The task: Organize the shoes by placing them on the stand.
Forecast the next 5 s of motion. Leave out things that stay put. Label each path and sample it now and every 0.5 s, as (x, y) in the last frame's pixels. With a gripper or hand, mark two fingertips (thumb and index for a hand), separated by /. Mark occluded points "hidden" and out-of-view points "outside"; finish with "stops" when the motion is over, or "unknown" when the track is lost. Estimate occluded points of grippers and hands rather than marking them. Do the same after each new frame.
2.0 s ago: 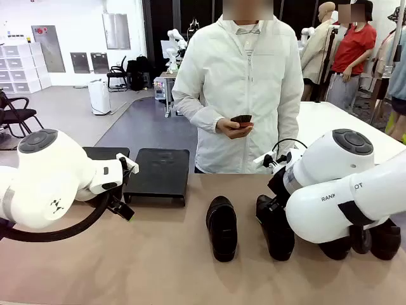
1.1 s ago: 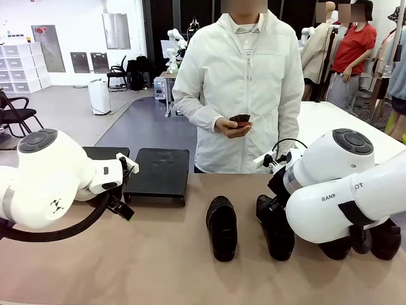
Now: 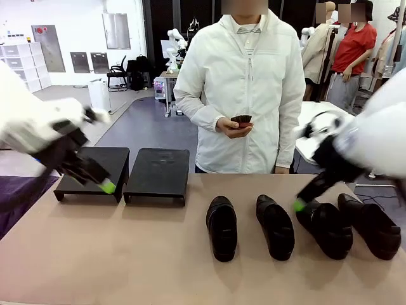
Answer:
black leather shoe: (325, 227) (325, 227) (325, 227) (325, 227) (325, 227) (319, 216) (275, 160) (255, 143) (248, 141) (244, 141) (247, 142)
red-brown shoe brush: (242, 122) (241, 123) (238, 123) (232, 125) (228, 128) (235, 129) (239, 119) (224, 115) (224, 116) (230, 119) (231, 121)
hand on the left: (239, 125)/(252, 128) (237, 126)/(251, 128) (234, 126)/(247, 128) (225, 127)/(239, 131) (220, 132)/(234, 135) (227, 132)/(242, 136) (235, 119)/(247, 125) (219, 115)/(232, 120) (221, 115)/(234, 116) (230, 114)/(242, 112) (231, 116)/(243, 114)
hand on the right: (276, 175)/(279, 182) (270, 173)/(275, 178) (283, 159)/(285, 174) (317, 173)/(330, 196) (328, 222)/(342, 227) (327, 204)/(338, 213) (279, 150)/(288, 157) (259, 134)/(268, 139) (253, 132)/(261, 136) (248, 132)/(257, 135) (252, 133)/(261, 136)
robot's left gripper: (112, 191)/(90, 183) (21, 176)/(7, 176) (2, 167)/outside stops
robot's right gripper: (312, 195)/(293, 207) outside outside outside outside/(405, 158) outside outside outside/(405, 173) (322, 184)/(287, 185) outside/(384, 159) outside

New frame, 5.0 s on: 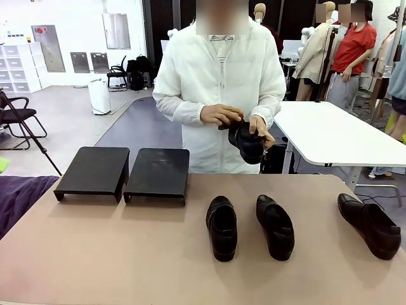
black leather shoe: (247, 142) (247, 144) (254, 147) (275, 154) (310, 194) (322, 228) (325, 231) stops
red-brown shoe brush: (231, 121) (216, 112) (217, 112) (221, 114) (226, 116) (228, 119) (231, 119) (232, 116) (226, 112) (221, 112) (216, 112)
hand on the left: (231, 116)/(243, 114) (214, 108)/(223, 115) (215, 109)/(225, 116) (219, 111)/(228, 118) (223, 114)/(232, 122) (225, 117)/(233, 126) (229, 116)/(236, 125) (229, 114)/(238, 122) (225, 109)/(235, 116) (219, 109)/(230, 116) (213, 110)/(224, 117)
hand on the right: (252, 133)/(261, 136) (252, 135)/(262, 139) (259, 136)/(269, 140) (280, 144)/(292, 147) (315, 184)/(327, 193) (329, 218)/(341, 230) (329, 204)/(340, 221) (301, 161)/(311, 180) (263, 172)/(268, 178) outside outside
robot's right gripper: outside (355, 176)/(323, 162) (374, 171)/(343, 155) outside/(401, 165) outside outside outside outside (365, 165)/(334, 159) (263, 202)/(229, 200) (247, 211)/(216, 205)

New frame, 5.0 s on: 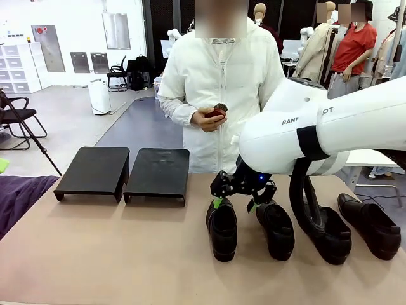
black leather shoe: (222, 229) (222, 229) (222, 229) (222, 229) (222, 229) (222, 229) (214, 236) (206, 244) (160, 250) (151, 248) (155, 248)
red-brown shoe brush: (216, 112) (220, 114) (224, 115) (228, 116) (235, 116) (242, 116) hidden hidden (237, 121) stops
hand on the left: (213, 110)/(224, 117) (217, 111)/(228, 118) (222, 112)/(233, 119) (227, 113)/(237, 120) (234, 113)/(243, 121) (242, 114)/(249, 122) (238, 114)/(246, 124) (235, 115)/(244, 126) (235, 116)/(243, 127) stops
hand on the right: outside outside outside outside outside outside outside (369, 201)/(387, 213) (376, 208)/(389, 215) (384, 224)/(398, 226) (388, 224)/(400, 226)
robot's right gripper: (247, 211)/(216, 205) (247, 214)/(216, 209) (249, 223)/(219, 218) (250, 222)/(221, 217) (243, 224)/(222, 221) (237, 226)/(231, 225) (235, 226)/(234, 226) (219, 239)/(218, 239) (175, 247)/(174, 246) (164, 244)/(163, 244) (169, 245)/(159, 241)

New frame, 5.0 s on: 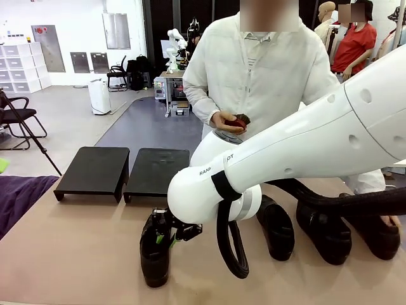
black leather shoe: (370, 227) hidden hidden hidden hidden (252, 140) (252, 140) (250, 139) (250, 139) (253, 137) (260, 137)
red-brown shoe brush: (237, 122) (234, 120) (230, 119) (226, 117) (225, 116) (224, 114) (228, 114) (234, 117) (238, 118) (241, 116) (249, 116)
hand on the left: (236, 118)/(244, 129) (232, 117)/(240, 127) (228, 115)/(237, 124) (225, 114)/(233, 122) (224, 112)/(233, 120) (224, 110)/(232, 119) (228, 108)/(237, 114) (234, 111)/(245, 113) (238, 112)/(250, 113) (241, 110)/(253, 111) (249, 110)/(262, 112)
hand on the right: (388, 224)/(400, 226) outside outside outside outside (260, 130)/(269, 150) (260, 130)/(269, 150) (258, 130)/(266, 150) (258, 131)/(267, 152) (263, 129)/(269, 151) (270, 129)/(275, 150)
robot's left gripper: (4, 169)/outside (4, 169)/outside (4, 169)/outside (4, 169)/outside (4, 169)/outside (4, 168)/outside (4, 168)/outside (4, 168)/outside (4, 168)/outside (17, 167)/outside (155, 218)/(121, 205)
robot's right gripper: (169, 245)/(159, 241) (182, 239)/(157, 231) (229, 220)/(200, 213) (178, 257)/(145, 262) (215, 237)/(185, 237) (335, 208)/(308, 192) (399, 192)/(385, 159) (397, 188)/(388, 154) stops

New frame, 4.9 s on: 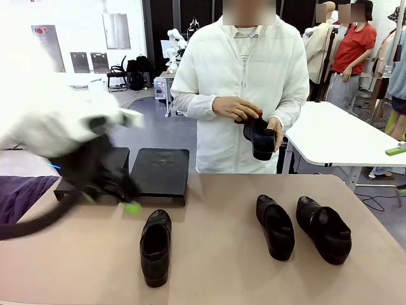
black leather shoe: (155, 248) (155, 248) (155, 248) (155, 248) (155, 248) (155, 248) (155, 248) (155, 248) (157, 245) (92, 208) (30, 205)
black leather shoe: (260, 137) (261, 136) (262, 137) (263, 136) (263, 134) (265, 132) (268, 133) (266, 132) (267, 132) stops
red-brown shoe brush: (249, 116) (251, 114) (250, 114) (250, 113) (250, 111) (252, 110) (254, 110) stops
hand on the left: (249, 110)/(261, 112) (251, 108)/(263, 111) (250, 109)/(263, 111) (251, 107)/(264, 109) (250, 105)/(262, 104) (251, 103)/(263, 102) (254, 103)/(266, 102) stops
hand on the right: (270, 130)/(275, 151) (269, 124)/(275, 148) (270, 126)/(277, 151) (271, 125)/(279, 149) (273, 122)/(281, 146) (276, 121)/(284, 145) (279, 121)/(287, 145) (277, 121)/(285, 145) (278, 121)/(287, 145) (280, 121)/(289, 144) (281, 122)/(290, 145)
robot's left gripper: (132, 209)/(99, 197) (173, 232)/(141, 223) (178, 231)/(145, 221) (180, 236)/(145, 240) (185, 245)/(152, 247) (189, 244)/(157, 246) (185, 241)/(165, 243) (171, 245)/(168, 246) (168, 239)/(167, 239) (99, 206)/(98, 205) (26, 195)/(25, 194)

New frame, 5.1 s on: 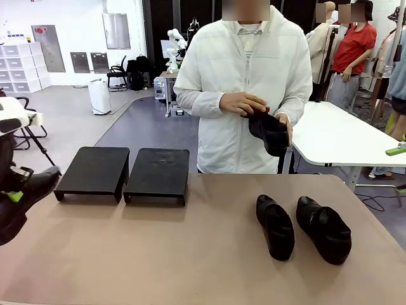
black leather shoe: (18, 205) (33, 203) (33, 194) (65, 164) (65, 154) (70, 156) (75, 163) stops
black leather shoe: (270, 133) (270, 133) (270, 133) (271, 132) (270, 132) (268, 130) (268, 130) (266, 129) (266, 127) (262, 126) (259, 124)
red-brown shoe brush: (256, 111) (256, 112) (256, 111) (256, 110) (254, 109) (253, 109) (252, 109) (249, 107) (249, 106) (236, 101) (227, 97)
hand on the left: (254, 104)/(266, 104) (254, 105)/(266, 104) (254, 104)/(265, 102) (254, 103)/(266, 100) (253, 102)/(265, 100) (251, 102)/(262, 100) (247, 102)/(258, 100) (245, 100)/(257, 98) (246, 99)/(258, 97) (232, 96)/(243, 100) (223, 95)/(233, 101)
hand on the right: (282, 122)/(291, 146) (282, 123)/(291, 146) (283, 122)/(292, 146) (283, 120)/(293, 143) (282, 119)/(292, 142) (280, 118)/(289, 140) (280, 118)/(289, 140) (278, 116)/(287, 139) (278, 115)/(287, 138) (275, 114)/(283, 136) (271, 112)/(279, 134)
robot's left gripper: (19, 197)/(17, 196) (32, 196)/(31, 196) (41, 186)/(40, 186) (70, 158)/(70, 158) (69, 151)/(69, 151) (74, 154)/(73, 154) (82, 153)/(71, 152) (93, 147)/(69, 145) (71, 153)/(59, 155) (35, 196)/(25, 198) (34, 192)/(24, 194)

